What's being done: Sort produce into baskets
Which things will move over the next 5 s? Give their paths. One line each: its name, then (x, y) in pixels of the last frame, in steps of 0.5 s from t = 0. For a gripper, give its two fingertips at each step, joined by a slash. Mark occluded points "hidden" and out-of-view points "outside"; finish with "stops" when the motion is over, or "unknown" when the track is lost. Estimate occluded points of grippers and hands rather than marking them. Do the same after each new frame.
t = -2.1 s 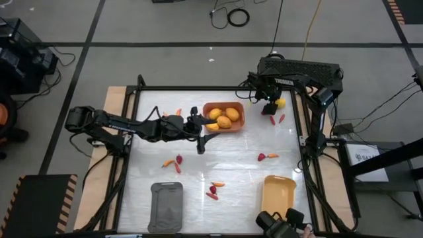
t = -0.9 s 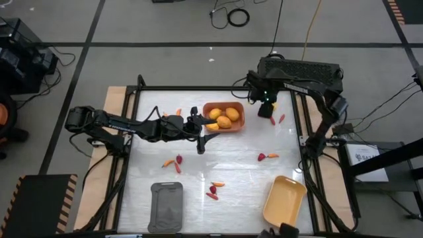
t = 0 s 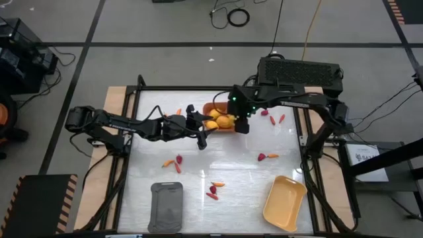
robot's left gripper: (213, 117)/(217, 127) (213, 117)/(217, 127) (213, 117)/(217, 127) (213, 118)/(217, 128) (214, 129)/(217, 140) (214, 137)/(216, 149) (214, 137)/(216, 149) (214, 137)/(216, 148) (214, 137)/(216, 148) (214, 137)/(216, 149) (215, 145)/(216, 156)
robot's right gripper: (234, 122)/(235, 116) (234, 126)/(234, 120) (235, 127)/(236, 119) (240, 127)/(241, 117) (256, 151)/(257, 144) (265, 172)/(266, 171) (276, 197)/(276, 197) (282, 221)/(282, 221) (296, 218)/(296, 218) (300, 208)/(300, 208) (283, 203)/(283, 203)

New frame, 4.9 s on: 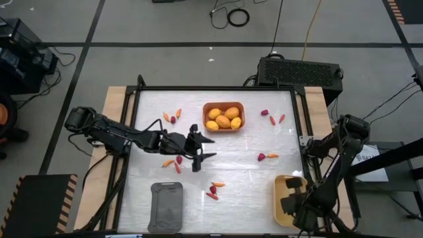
robot's left gripper: (215, 142)/(216, 153) (214, 153)/(215, 164) (224, 170)/(224, 181) (224, 179)/(226, 190) (223, 181)/(224, 188) (224, 183)/(224, 188) (223, 184)/(223, 186) (227, 182)/(227, 183) (205, 188)/(205, 188) (179, 197)/(179, 198) (170, 200)/(171, 200)
robot's right gripper: (290, 204)/(290, 204) (269, 197)/(269, 197) (264, 187)/(264, 187) (257, 182)/(257, 182) (255, 184)/(255, 184) (255, 183)/(255, 183) (255, 184)/(255, 184) (255, 184)/(255, 184) (254, 185)/(254, 185) (253, 185)/(253, 185) (251, 188)/(251, 188)

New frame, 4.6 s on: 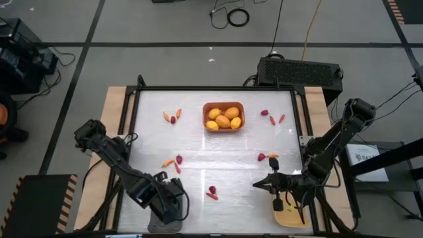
robot's left gripper: (176, 198)/(176, 199) (170, 199)/(171, 200) (172, 193)/(175, 200) (178, 146)/(181, 153) (174, 110)/(179, 112) (172, 109)/(180, 113) (173, 112)/(181, 117) (174, 111)/(182, 116) (176, 113)/(179, 115) (176, 114)/(177, 115) (181, 111)/(181, 111)
robot's right gripper: (253, 185)/(253, 185) (250, 190)/(250, 190) (244, 186)/(244, 186) (239, 182)/(239, 182) stops

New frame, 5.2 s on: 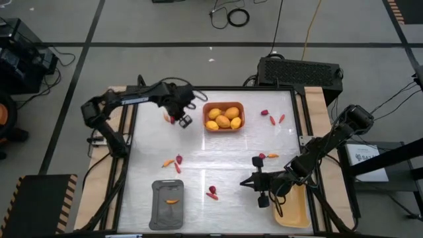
robot's left gripper: (180, 117)/(180, 118) (176, 159)/(176, 159) (170, 195)/(170, 195) (168, 193)/(169, 199) (171, 167)/(173, 174) (168, 151)/(171, 158) (169, 155)/(172, 161) (168, 157)/(171, 163) (170, 160)/(170, 162) (175, 158)/(176, 159) (181, 169)/(181, 170)

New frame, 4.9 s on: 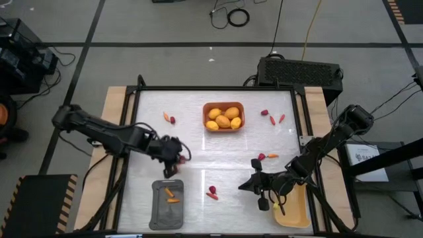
robot's left gripper: (181, 161)/(181, 162) (175, 191)/(175, 191) (174, 198)/(174, 198) (172, 194)/(172, 198) (188, 174)/(190, 181) (203, 161)/(206, 169) stops
robot's right gripper: (239, 188)/(239, 188) (237, 185)/(237, 185) (237, 184)/(237, 184) (237, 184)/(237, 184) (250, 156)/(250, 156) (276, 146)/(278, 142) (273, 152)/(274, 143) (273, 155)/(274, 147) (274, 159)/(275, 150) (274, 157)/(275, 152) (274, 154)/(274, 154)

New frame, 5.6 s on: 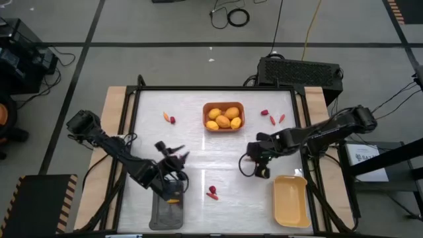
orange carrot: hidden hidden (180, 203) (173, 203) (175, 206) (176, 209) stops
robot's left gripper: (186, 145)/(190, 152) (160, 123)/(164, 128) (160, 131)/(163, 136) (171, 136)/(173, 141) (173, 134)/(175, 138) (181, 138)/(184, 142) (185, 138)/(187, 143) (188, 135)/(190, 140) stops
robot's right gripper: (252, 161)/(252, 161) (210, 188)/(210, 188) (181, 202)/(181, 202) (174, 202)/(174, 201) (185, 197)/(183, 190) (214, 177)/(212, 170) (245, 138)/(246, 134) (268, 122)/(270, 120) (271, 119)/(274, 117) (273, 124)/(275, 122) (274, 123)/(274, 123)

